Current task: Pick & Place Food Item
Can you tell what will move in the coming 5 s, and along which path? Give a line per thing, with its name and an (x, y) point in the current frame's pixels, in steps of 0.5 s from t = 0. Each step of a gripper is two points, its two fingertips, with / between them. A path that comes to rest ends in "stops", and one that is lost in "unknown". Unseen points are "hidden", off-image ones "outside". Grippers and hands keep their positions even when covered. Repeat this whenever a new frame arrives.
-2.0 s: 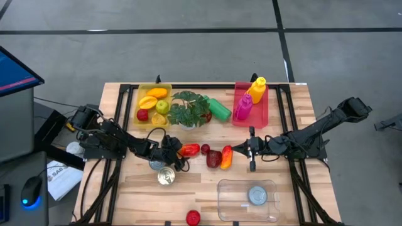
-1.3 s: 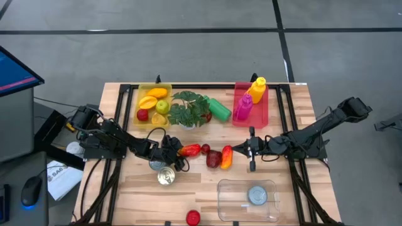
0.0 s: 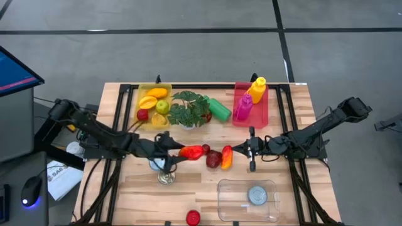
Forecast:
red pepper: (191, 153) (188, 145) (174, 116) (163, 101) (157, 88) (152, 87) (151, 97) (151, 104) (154, 99) (151, 90) (151, 87)
robot's left gripper: (187, 148)/(188, 157) (183, 140)/(185, 150) (167, 114)/(174, 122) (155, 102)/(165, 107) (148, 90)/(159, 93) (144, 90)/(154, 92) (142, 102)/(151, 104) (144, 110)/(153, 111) (150, 101)/(158, 103) (142, 92)/(151, 93) (143, 89)/(152, 91)

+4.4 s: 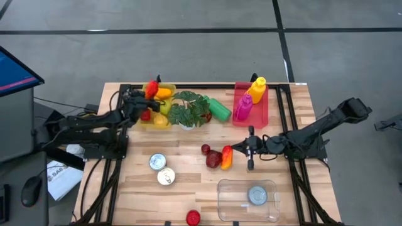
robot's left gripper: (144, 93)/(153, 95) (142, 89)/(151, 91) (143, 89)/(153, 91) (142, 89)/(154, 92) (152, 91)/(162, 94) (157, 92)/(165, 96) (168, 107)/(173, 111) (173, 122)/(176, 127) (174, 141)/(175, 147) (165, 160)/(166, 165) (160, 157)/(162, 160)

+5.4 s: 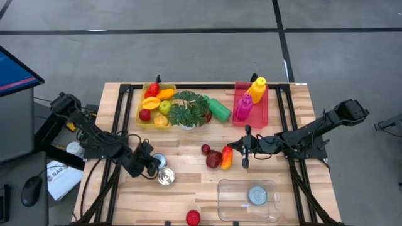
pink can with silver lid: (158, 162) (160, 162) (165, 160) (170, 157) (175, 157) (179, 156) stops
robot's left gripper: (159, 161)/(160, 162) (161, 162)/(161, 162) (165, 160)/(165, 160) (174, 157)/(174, 157) (181, 155)/(181, 155) (174, 153)/(174, 153) (172, 153)/(172, 153) stops

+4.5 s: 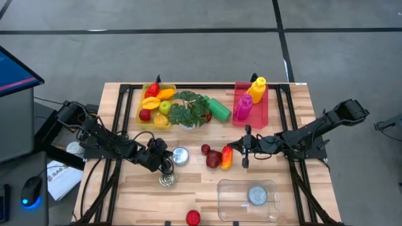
pink can with silver lid: (180, 156) (180, 156) (170, 145) (169, 143) (169, 141) (169, 141) (169, 141) (169, 141) (170, 142) (171, 144) (171, 148)
robot's left gripper: (171, 155)/(171, 155) (170, 154)/(170, 154) (168, 157)/(168, 157) (168, 156)/(168, 156) (170, 154)/(170, 154) (171, 149)/(171, 149) (172, 145)/(172, 145) (172, 145)/(172, 145) (173, 149)/(173, 149) (173, 151)/(173, 151) (172, 154)/(172, 154)

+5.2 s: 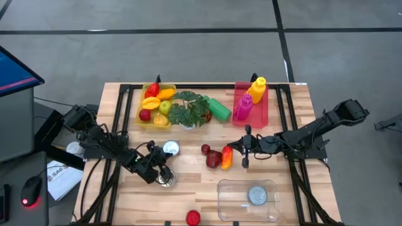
robot's left gripper: (172, 155)/(172, 155) (177, 153)/(177, 153) (177, 150)/(177, 150) (173, 143)/(173, 143) (175, 145)/(175, 145) (176, 148)/(176, 148) (179, 152)/(179, 152) (170, 147)/(170, 147) (165, 149)/(165, 149) stops

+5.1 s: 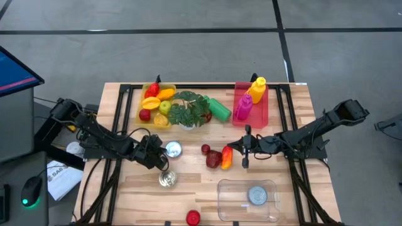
robot's left gripper: (166, 150)/(166, 150) (165, 152)/(165, 152) (165, 155)/(165, 155) (163, 155)/(163, 155) (164, 155)/(164, 155) (164, 155)/(164, 155) (164, 155)/(164, 155) (164, 155)/(164, 155) (163, 158)/(163, 158) stops

